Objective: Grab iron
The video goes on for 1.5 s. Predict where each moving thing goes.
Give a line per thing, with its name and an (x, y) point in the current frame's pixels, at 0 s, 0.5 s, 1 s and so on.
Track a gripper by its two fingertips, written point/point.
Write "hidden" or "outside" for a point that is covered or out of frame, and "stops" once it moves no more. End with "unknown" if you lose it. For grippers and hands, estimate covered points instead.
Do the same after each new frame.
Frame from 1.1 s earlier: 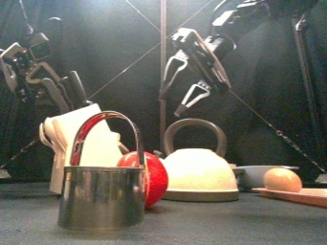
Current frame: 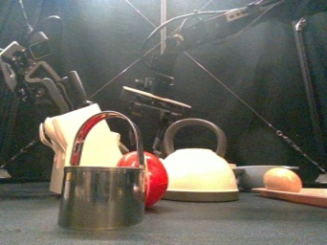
right gripper: (130, 144)/(154, 150) (126, 163)/(152, 167) (131, 171)/(150, 173) (136, 172)/(146, 173)

